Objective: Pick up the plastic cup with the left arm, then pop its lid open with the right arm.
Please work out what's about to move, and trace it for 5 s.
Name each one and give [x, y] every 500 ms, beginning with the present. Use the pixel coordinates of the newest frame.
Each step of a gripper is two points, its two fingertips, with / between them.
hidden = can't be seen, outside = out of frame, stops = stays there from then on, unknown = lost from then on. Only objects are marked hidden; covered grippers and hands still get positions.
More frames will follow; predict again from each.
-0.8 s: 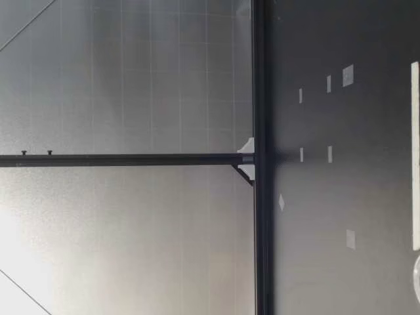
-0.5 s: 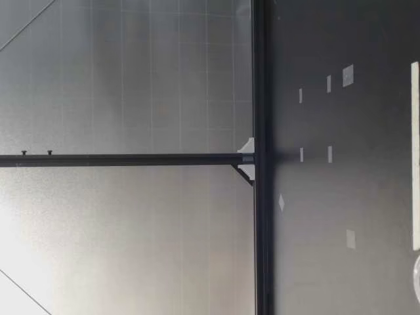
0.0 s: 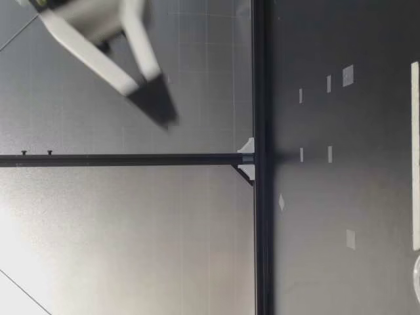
clear plastic cup with lid: [418, 280] [418, 280] [418, 280] [418, 280] [418, 280] [416, 279] [419, 272] [419, 268] [372, 253] [262, 252] [156, 260]
left gripper: [167, 129]/[177, 123] [292, 222]/[302, 215] [368, 248]/[378, 241] [407, 268]/[414, 261] [419, 270]/[419, 261] [419, 256]/[419, 246] [419, 253]/[419, 239] [419, 253]/[419, 238] [323, 199]/[328, 192] [209, 172]/[232, 173] [152, 207]/[190, 211]
right gripper: outside outside outside [419, 308]/[419, 314] [419, 295]/[419, 314] [419, 282]/[419, 304] [419, 274]/[419, 291] [419, 267]/[419, 281] [379, 258]/[392, 270] [279, 254]/[291, 263] [181, 251]/[176, 253]

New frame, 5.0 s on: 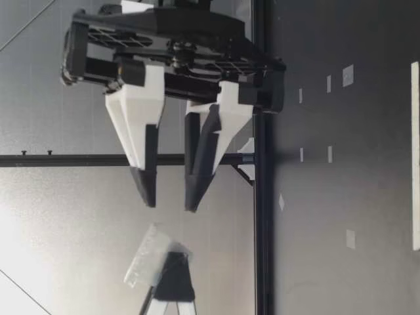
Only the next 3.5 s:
clear plastic cup with lid: [156, 260] [146, 266] [145, 267] stops
left gripper: [152, 207]/[190, 211] [91, 220]/[138, 230] [96, 200]/[130, 210] [100, 180]/[122, 191] [104, 159]/[115, 171] stops
right gripper: [181, 251]/[176, 253] [174, 244]/[173, 254] [174, 245]/[171, 255] stops

